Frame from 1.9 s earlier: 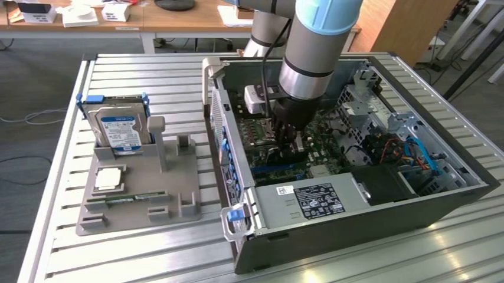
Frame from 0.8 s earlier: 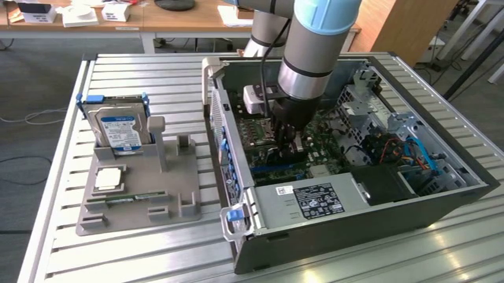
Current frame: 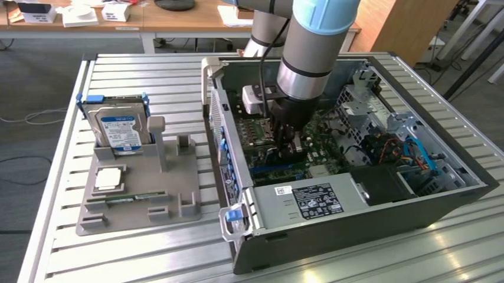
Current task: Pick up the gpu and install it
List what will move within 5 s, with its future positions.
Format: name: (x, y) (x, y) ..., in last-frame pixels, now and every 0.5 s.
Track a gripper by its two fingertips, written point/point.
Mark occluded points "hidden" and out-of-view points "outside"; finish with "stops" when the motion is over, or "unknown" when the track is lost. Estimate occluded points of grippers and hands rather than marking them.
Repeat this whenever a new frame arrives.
black robot gripper: (280, 156)/(280, 150) (281, 156)/(280, 150) (281, 156)/(280, 150) (281, 157)/(280, 151) (281, 157)/(280, 151) (281, 157)/(280, 151) (281, 158)/(280, 149) (281, 158)/(280, 147) (282, 157)/(280, 144) (283, 154)/(281, 141) (284, 150)/(282, 136)

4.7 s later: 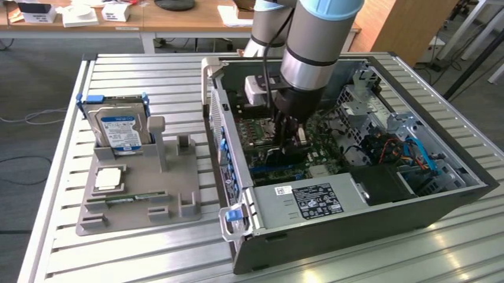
black robot gripper: (283, 153)/(281, 139) (285, 148)/(282, 134) (286, 144)/(283, 131) (287, 141)/(283, 128) stops

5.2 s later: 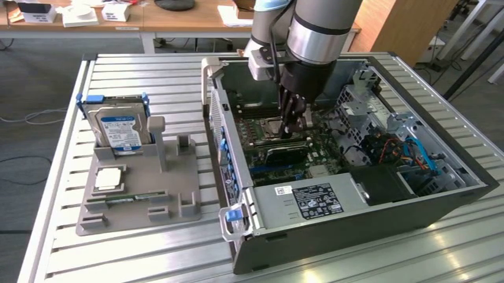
black robot gripper: (286, 137)/(285, 132) (282, 138)/(281, 133) (277, 138)/(277, 134) (273, 139)/(272, 134) (270, 140)/(269, 135) (268, 140)/(267, 135) (268, 140)/(267, 135) (266, 140)/(266, 135) (266, 141)/(265, 136) stops

